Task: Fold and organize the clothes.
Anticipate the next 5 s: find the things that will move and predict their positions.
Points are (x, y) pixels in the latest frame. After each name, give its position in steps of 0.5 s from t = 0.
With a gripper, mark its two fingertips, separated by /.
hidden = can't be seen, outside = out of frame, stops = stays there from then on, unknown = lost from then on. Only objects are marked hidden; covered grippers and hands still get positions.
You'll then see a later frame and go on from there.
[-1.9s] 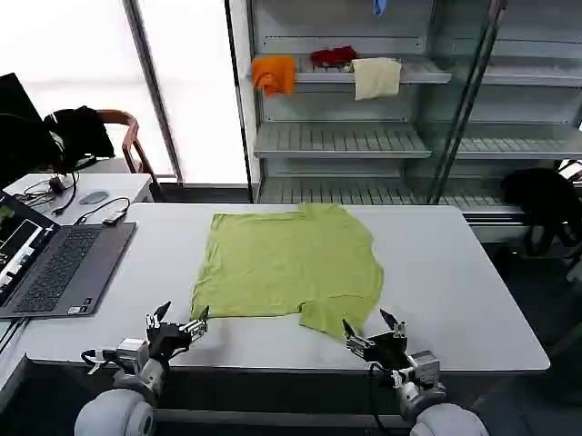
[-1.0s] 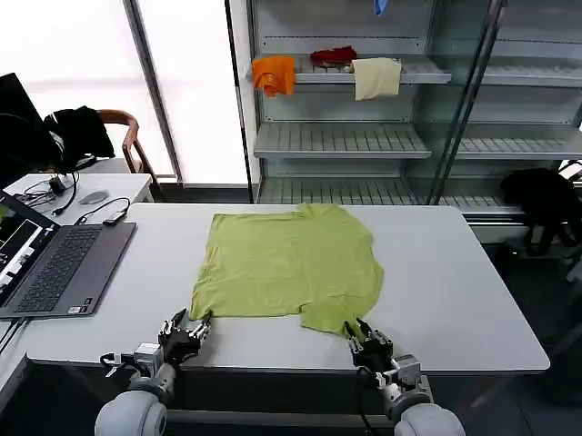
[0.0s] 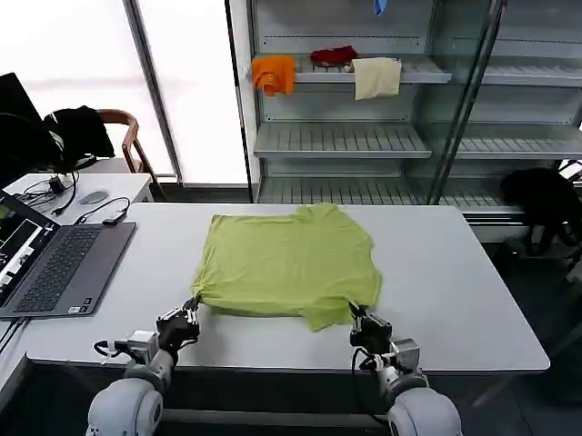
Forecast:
green T-shirt: (289, 265) (290, 252) (289, 248) (289, 248) (288, 249) (288, 249) (288, 249) (290, 251) (286, 266) (281, 290) (278, 301)
robot's left gripper: (199, 295)/(200, 295) (203, 269)/(203, 269) (191, 259)/(221, 262) (190, 256)/(219, 260) (187, 268)/(217, 272) (189, 269)/(218, 273) (205, 276)/(205, 276) (206, 279)/(206, 279) (196, 290)/(196, 290) (179, 324)/(180, 324) (149, 335)/(185, 335)
robot's right gripper: (348, 290)/(348, 290) (346, 261)/(346, 261) (328, 249)/(357, 243) (339, 233)/(367, 229) (354, 249)/(383, 244) (360, 265)/(388, 260) (370, 272)/(370, 272) (370, 277)/(370, 277) (370, 292)/(370, 292) (369, 322)/(369, 322) (359, 330)/(393, 321)

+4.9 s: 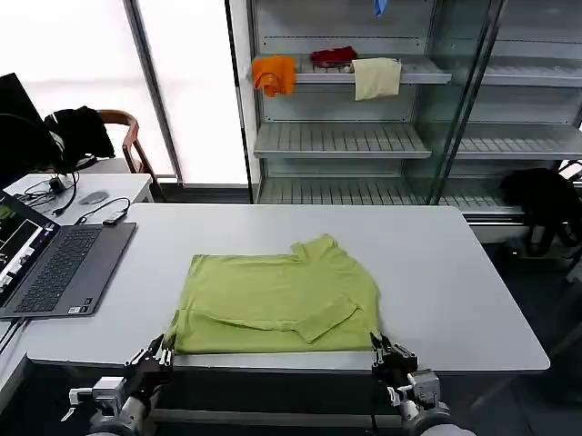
green T-shirt: (278, 301) (278, 301) (278, 301) (278, 301) (278, 301) (279, 299) (278, 298) (277, 302) (278, 312) stops
robot's left gripper: (153, 336)/(188, 336) (147, 311)/(181, 310) (167, 266)/(196, 266) (186, 251)/(214, 253) (192, 253)/(209, 254) (203, 258)/(203, 258) (199, 251)/(199, 251) (198, 259)/(198, 259) (197, 283)/(197, 283) (182, 296)/(211, 300) (178, 298)/(208, 301)
robot's right gripper: (358, 333)/(391, 324) (352, 297)/(384, 289) (332, 247)/(360, 242) (318, 233)/(343, 229) (317, 241)/(331, 238) (323, 244)/(323, 244) (324, 238)/(324, 238) (333, 242)/(333, 242) (340, 275)/(340, 275) (334, 292)/(364, 284) (358, 283)/(389, 274)

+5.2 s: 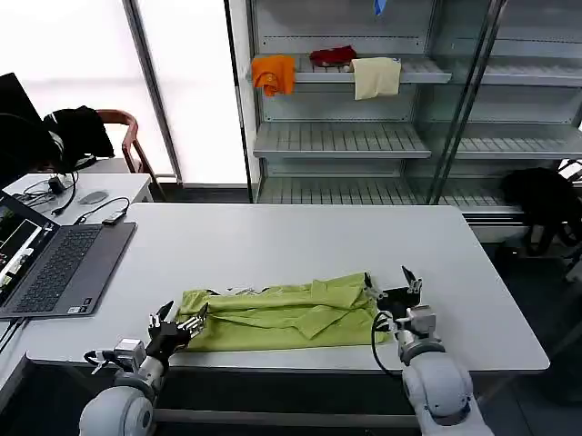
green T-shirt: (279, 316) (280, 316) (281, 316) (253, 312) (206, 304) (190, 302) (216, 306) (216, 307) stops
robot's left gripper: (177, 302)/(207, 303) (173, 308)/(196, 306) (192, 311)/(192, 311) (186, 304)/(186, 304) (110, 277)/(110, 277) (122, 249)/(122, 249) (209, 267)/(209, 267) (244, 282)/(245, 282) (248, 291)/(278, 297) (260, 298)/(290, 303) (185, 272)/(217, 272)
robot's right gripper: (367, 266)/(399, 260) (370, 238)/(403, 233) (373, 236)/(406, 231) (378, 233)/(410, 228) (389, 235)/(420, 229) (389, 241)/(420, 235) (385, 244)/(416, 238) stops

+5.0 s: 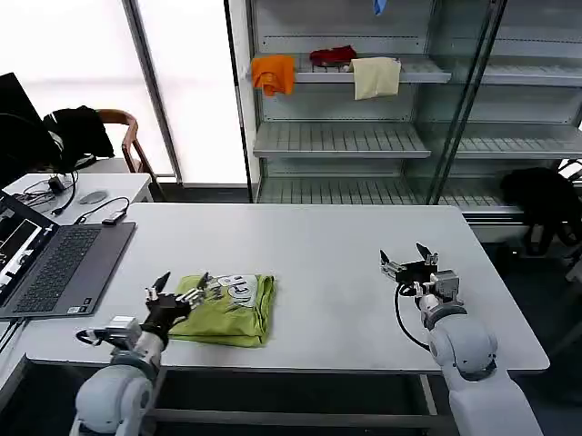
green T-shirt: (217, 311) (218, 311) (219, 311) (221, 310) (183, 302) (137, 287) (158, 285) (220, 291) (244, 298) stops
robot's left gripper: (185, 272)/(217, 272) (153, 291)/(184, 289) (172, 300)/(191, 298) (189, 304)/(189, 304) (165, 289)/(165, 289) (86, 249)/(86, 249) (165, 262)/(165, 262) (254, 268)/(257, 270) (273, 275)/(302, 290) (241, 263)/(273, 275) (197, 264)/(232, 271)
robot's right gripper: (381, 247)/(412, 240) (383, 249)/(414, 242) (382, 252)/(413, 245) (382, 251)/(413, 244) (386, 253)/(417, 246) (384, 255)/(414, 248) (390, 264)/(420, 258) (391, 265)/(421, 259) (376, 259)/(406, 253) (320, 265)/(347, 258) (291, 288)/(294, 287)

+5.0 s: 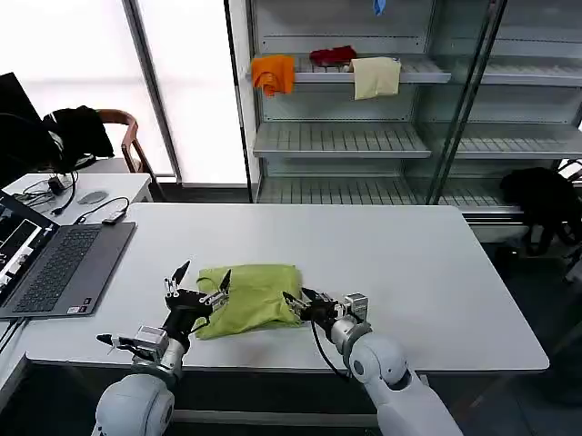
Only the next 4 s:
green T-shirt: (247, 300) (249, 300) (259, 303) (269, 306) stops
robot's left gripper: (197, 264)/(232, 271) (186, 267)/(221, 273) (182, 268)/(218, 274) (184, 271)/(220, 277) (180, 273)/(216, 279) (179, 270)/(215, 275) (168, 284)/(202, 284) (163, 285)/(196, 281) (170, 277)/(203, 275)
robot's right gripper: (291, 288)/(294, 287) (291, 294)/(291, 294) (304, 302)/(304, 302) (300, 312)/(327, 302) (300, 324)/(326, 309) (324, 304)/(352, 289) (372, 284)/(400, 270) (384, 272)/(413, 260) (391, 264)/(422, 254)

